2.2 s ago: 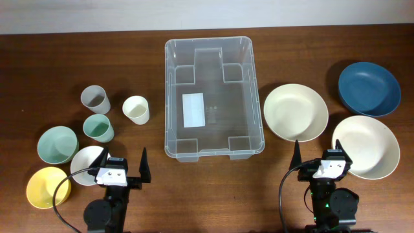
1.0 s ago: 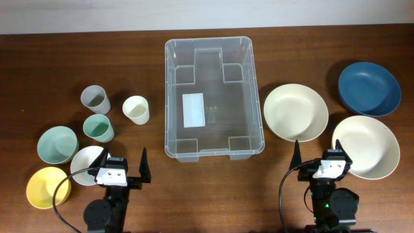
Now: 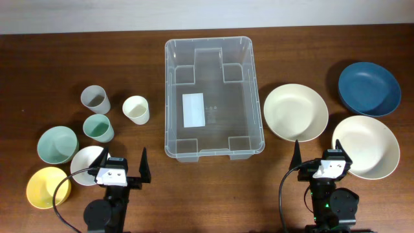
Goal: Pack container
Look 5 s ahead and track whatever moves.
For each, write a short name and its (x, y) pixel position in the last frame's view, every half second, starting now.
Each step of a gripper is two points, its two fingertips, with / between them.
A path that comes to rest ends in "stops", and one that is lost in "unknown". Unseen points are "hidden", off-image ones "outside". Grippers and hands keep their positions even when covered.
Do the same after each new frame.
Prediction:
robot's left gripper: (109, 146)/(144, 149) (109, 146)/(144, 149) (109, 146)/(144, 149) (109, 146)/(144, 149) (109, 146)/(144, 149) (109, 146)/(144, 149) (107, 147)/(142, 148) (104, 148)/(139, 148) (98, 148)/(133, 144) (91, 125)/(127, 119) (92, 116)/(128, 110)
robot's right gripper: (298, 141)/(333, 141) (298, 141)/(333, 141) (298, 141)/(333, 141) (298, 141)/(333, 141) (298, 141)/(333, 141) (298, 141)/(333, 141) (298, 141)/(333, 142) (296, 147)/(329, 150) (301, 128)/(336, 132) (299, 96)/(334, 100) (320, 97)/(351, 104)

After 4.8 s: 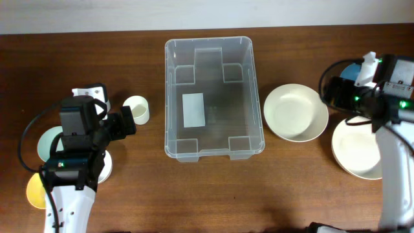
clear plastic bin: (213, 98) (213, 98) (213, 98) (213, 98) (213, 98) (213, 98) (213, 98) (213, 98) (217, 98) (221, 97) (223, 97)
large cream bowl: (296, 113) (296, 113) (296, 113) (296, 113) (292, 113) (289, 104) (294, 81) (280, 45) (251, 64) (222, 82) (218, 87)
robot's left gripper: (91, 116)/(128, 110) (94, 117)/(130, 111) (94, 117)/(129, 111) (94, 117)/(129, 111) (94, 117)/(129, 111) (94, 117)/(129, 111) (94, 117)/(129, 111) (94, 117)/(129, 111) (69, 110)/(107, 98) (66, 109)/(103, 96) (67, 106)/(103, 94)
robot's right gripper: (325, 90)/(358, 98) (312, 103)/(341, 110) (304, 107)/(330, 113) (307, 109)/(322, 113) (312, 111)/(317, 112) (314, 110)/(314, 110) (323, 87)/(323, 87) (310, 51)/(310, 51) (245, 61)/(245, 61) (239, 76)/(243, 75) (236, 59)/(256, 54)

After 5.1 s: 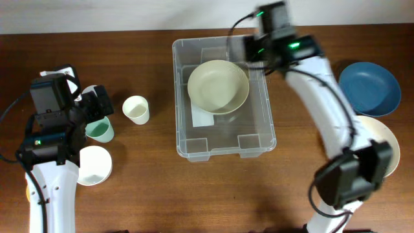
large blue bowl: (369, 89) (369, 89) (373, 90) (377, 96) (379, 71) (311, 47) (231, 51) (220, 70) (221, 80) stops
large cream bowl: (365, 147) (365, 147) (365, 147) (364, 153) (362, 159) stops
robot's right gripper: (252, 44)/(274, 40) (335, 68)/(359, 72) (332, 92)/(353, 95) (348, 93)/(348, 93) (350, 74)/(350, 74) (257, 44)/(257, 44) (205, 79)/(205, 79) (202, 88)/(206, 81) (231, 61)/(246, 53) (338, 83)/(356, 93) (335, 115)/(352, 125)

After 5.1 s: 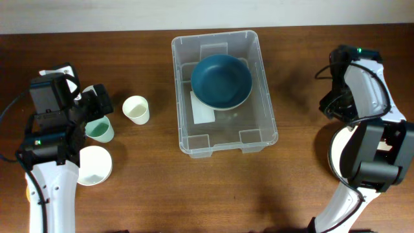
large cream bowl: (362, 159) (362, 159) (360, 155) (363, 113) (283, 44) (220, 52) (222, 81) stops
robot's right gripper: (333, 120)/(350, 130) (329, 131)/(345, 142) (336, 135)/(336, 135) (331, 95)/(331, 95) (259, 56)/(259, 56) (210, 86)/(210, 86) (211, 93)/(216, 83) (315, 64)/(317, 64) (289, 111)/(291, 111) (268, 116)/(270, 116) (315, 51)/(348, 59)

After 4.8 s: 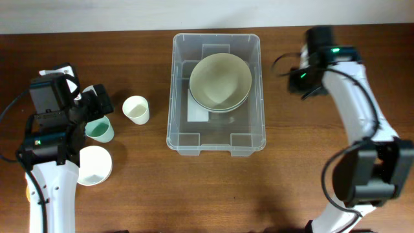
cream cup: (136, 110) (136, 110) (136, 110) (136, 110) (135, 109) (143, 81) hidden (241, 134) (246, 134) stops
robot's left gripper: (66, 105)/(103, 92) (93, 93)/(128, 89) (130, 97)/(158, 96) (142, 113)/(163, 113) (147, 111)/(147, 111) (160, 81)/(161, 81) (241, 113)/(241, 114) (252, 138)/(253, 138) (236, 108)/(257, 116) (141, 65)/(167, 64) (85, 80)/(109, 72)
robot's right gripper: (299, 86)/(304, 87) (333, 51)/(372, 62) (331, 59)/(370, 69) (331, 60)/(370, 71) (331, 62)/(370, 72) stops

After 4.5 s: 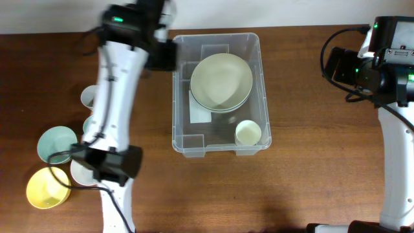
grey cup: (96, 100) (96, 100) (96, 100) (97, 101) (119, 83) hidden (228, 110) (245, 124) (247, 132) stops
robot's left gripper: (141, 65)/(167, 64) (85, 80)/(109, 72) (97, 101)/(119, 94) (108, 101)/(113, 99) (116, 81)/(117, 81) (187, 79)/(188, 79) (238, 106)/(238, 107) (257, 128)/(257, 128) (253, 127)/(267, 133) (123, 85)/(143, 82) (90, 119)/(110, 110)
robot's right gripper: (330, 63)/(369, 73) (329, 64)/(367, 74) (329, 64)/(367, 74) (329, 65)/(367, 75) (328, 66)/(367, 75) (328, 68)/(367, 78) (373, 84)/(408, 107) stops

